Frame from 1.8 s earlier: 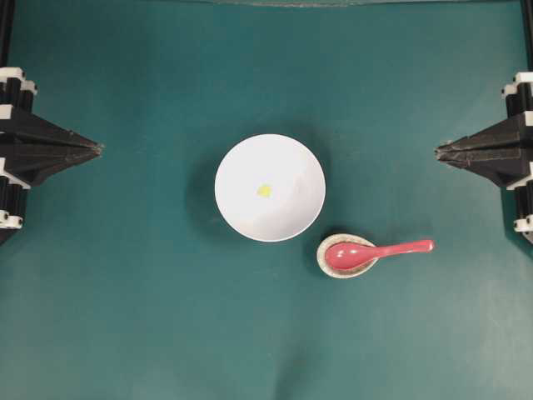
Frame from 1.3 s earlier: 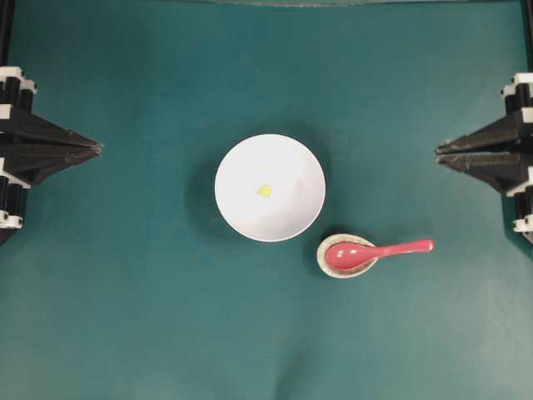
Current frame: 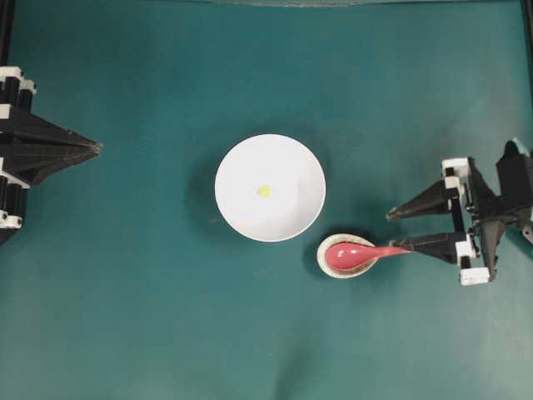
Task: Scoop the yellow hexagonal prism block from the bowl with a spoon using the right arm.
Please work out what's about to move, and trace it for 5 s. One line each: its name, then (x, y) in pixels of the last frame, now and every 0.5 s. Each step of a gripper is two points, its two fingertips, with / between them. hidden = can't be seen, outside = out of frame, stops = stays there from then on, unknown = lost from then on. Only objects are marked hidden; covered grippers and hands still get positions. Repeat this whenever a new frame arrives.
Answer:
right gripper: (387, 216)/(390, 243) (389, 224)/(392, 250) (387, 232)/(389, 258) (386, 237)/(387, 259) stops

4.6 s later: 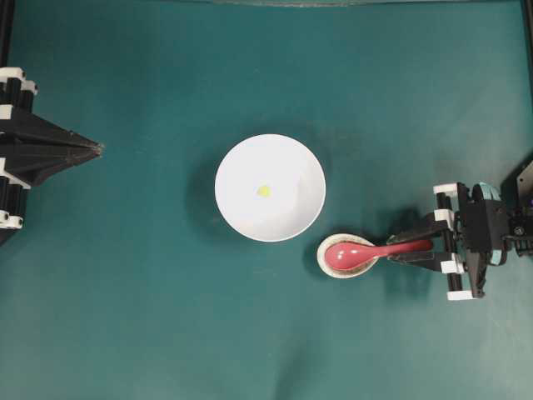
red spoon: (373, 252) (371, 251) (364, 243) (342, 213) (323, 180) (314, 173) (308, 181) (308, 182) (301, 191) (295, 190) (283, 183)
yellow hexagonal block: (264, 191) (264, 191) (264, 191) (264, 191) (264, 191) (264, 191) (264, 191) (264, 191) (264, 191) (260, 189) (248, 184)
left gripper: (102, 146)/(102, 153) (102, 146)/(101, 153) (102, 146)/(101, 153) (102, 146)/(101, 153) (102, 146)/(101, 153) (103, 144)/(102, 151) (105, 138)/(105, 146) (109, 124)/(108, 132) stops
right gripper: (386, 242)/(388, 258) (386, 240)/(388, 256) (381, 233)/(383, 248) (363, 201)/(363, 217) (343, 169)/(342, 182) (330, 163)/(330, 172) (322, 170)/(321, 178) (321, 172)/(320, 180) (313, 180)/(312, 189) (307, 179)/(306, 188) (293, 174)/(293, 183)

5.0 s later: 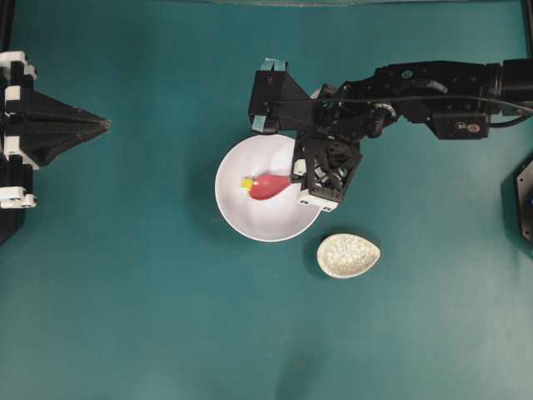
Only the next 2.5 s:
red spoon: (281, 182) (270, 177) (265, 171) (273, 163) (293, 150) (314, 138)
yellow hexagonal block: (247, 183) (238, 179) (234, 173) (240, 164) (260, 150) (280, 137)
right gripper: (292, 174)/(291, 182) (282, 169)/(281, 177) (277, 163)/(277, 171) (288, 155)/(288, 164) (314, 142)/(313, 154) (339, 128)/(338, 143)

